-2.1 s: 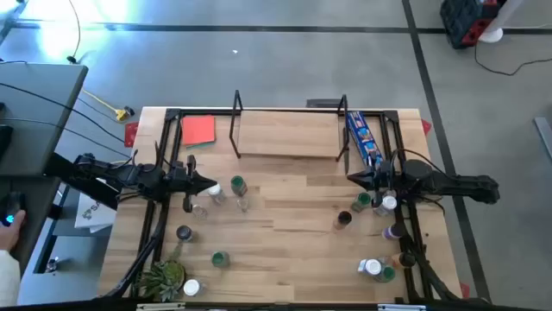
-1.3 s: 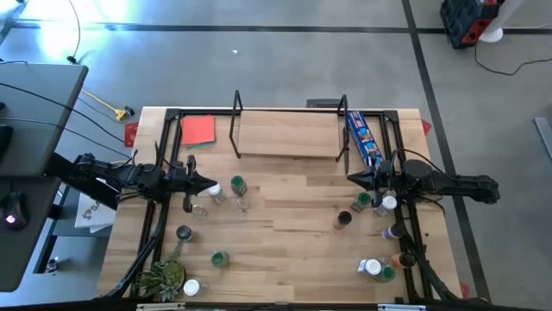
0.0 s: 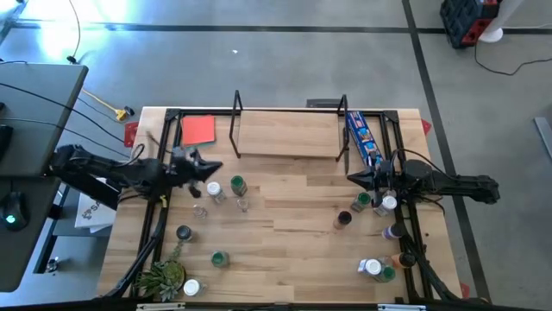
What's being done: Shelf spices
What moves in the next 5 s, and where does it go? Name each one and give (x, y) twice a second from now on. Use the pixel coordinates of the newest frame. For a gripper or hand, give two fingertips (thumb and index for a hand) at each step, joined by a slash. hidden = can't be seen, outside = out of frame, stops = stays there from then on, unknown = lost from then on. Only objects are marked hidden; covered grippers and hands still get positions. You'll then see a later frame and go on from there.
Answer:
green-lidded spice jar: (239, 186) (239, 186) hidden hidden hidden hidden hidden (277, 129) (268, 115) (264, 112) (261, 110)
hand: outside outside outside outside outside outside outside outside (213, 292)/(216, 283) (208, 280)/(214, 270) (205, 273)/(213, 262)
robot's left gripper: (224, 166)/(224, 166) (236, 175)/(239, 185) (237, 178)/(248, 189) (236, 176)/(248, 187) (230, 175)/(242, 185) (231, 174)/(242, 183) (252, 171)/(258, 179) (278, 120)/(277, 131) (267, 106)/(265, 115) (262, 104)/(261, 113) (260, 101)/(257, 112)

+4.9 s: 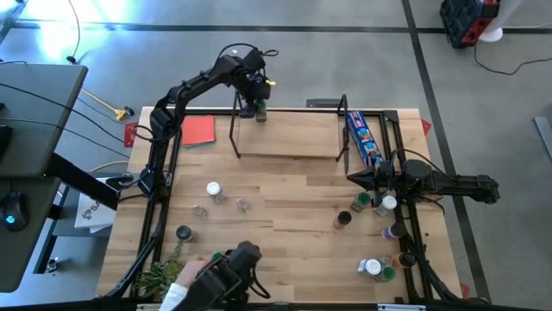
hand: (204, 272)/(212, 261) (208, 275)/(215, 264) (206, 280)/(212, 270) (204, 280)/(211, 271) (201, 281)/(208, 271) (201, 282)/(207, 273) (200, 283)/(206, 274) outside outside outside outside
robot's left gripper: (261, 102)/(259, 113) (261, 102)/(258, 114) (261, 104)/(260, 114) (261, 103)/(261, 113) (259, 101)/(260, 112) (259, 103)/(261, 112) (258, 102)/(261, 113) (257, 95)/(259, 108) (251, 103)/(253, 117) (246, 188)/(247, 208) (216, 247)/(220, 264)

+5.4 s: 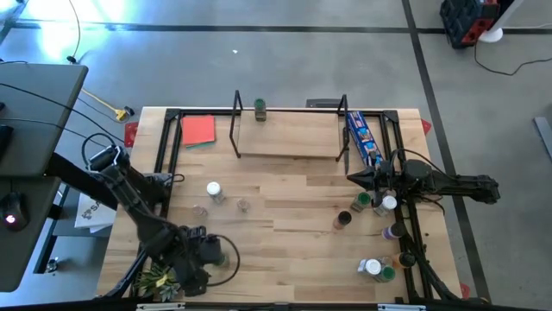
green-lidded spice jar: (221, 259) (221, 259) (221, 259) hidden hidden (265, 181) hidden hidden hidden hidden hidden
robot's left gripper: (211, 256)/(211, 275) (216, 250)/(217, 270) (217, 248)/(220, 268) (218, 248)/(222, 266) (225, 255)/(227, 268) (260, 174)/(261, 186) (259, 136)/(259, 146) (259, 123)/(259, 134) (260, 118)/(260, 132) (258, 111)/(258, 125) (258, 108)/(259, 122)

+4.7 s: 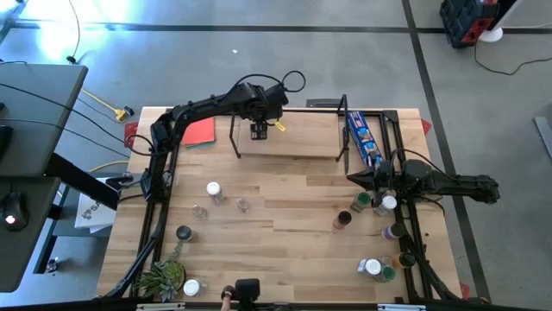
robot's left gripper: (258, 109)/(259, 123) (257, 109)/(259, 122) (255, 108)/(257, 122) (255, 112)/(258, 123) (256, 114)/(258, 122) (249, 111)/(251, 121) (263, 121)/(264, 128) (261, 126)/(261, 128) (258, 120)/(258, 122) (253, 120)/(253, 121) (245, 119)/(246, 120)

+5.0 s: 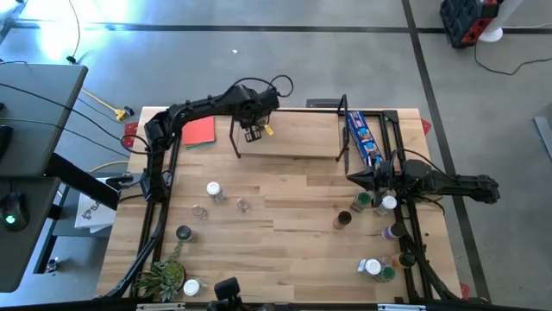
robot's left gripper: (245, 119)/(246, 120) (250, 115)/(250, 115) (246, 111)/(246, 112) (250, 106)/(259, 115) (251, 105)/(261, 116) (254, 108)/(265, 119) (254, 104)/(266, 115) (278, 119)/(283, 128) (272, 121)/(275, 128) (276, 123)/(279, 130) (243, 136)/(248, 145)

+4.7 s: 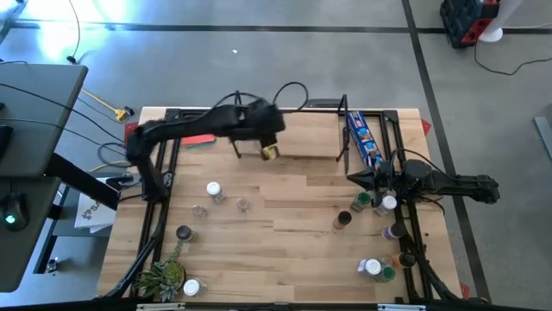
robot's left gripper: (272, 126)/(275, 134) (227, 154)/(231, 161) (220, 170)/(224, 178) (212, 142)/(217, 149) (213, 143)/(217, 150) (213, 143)/(217, 150) (216, 145)/(219, 153) stops
robot's right gripper: (347, 177)/(347, 177) (347, 177)/(347, 177) (351, 167)/(351, 167) (316, 141)/(316, 141) (274, 124)/(274, 124) (269, 118)/(269, 118) (268, 119)/(268, 119) (264, 133)/(264, 133) (262, 126)/(262, 126) (271, 127)/(271, 127) (316, 156)/(316, 156)

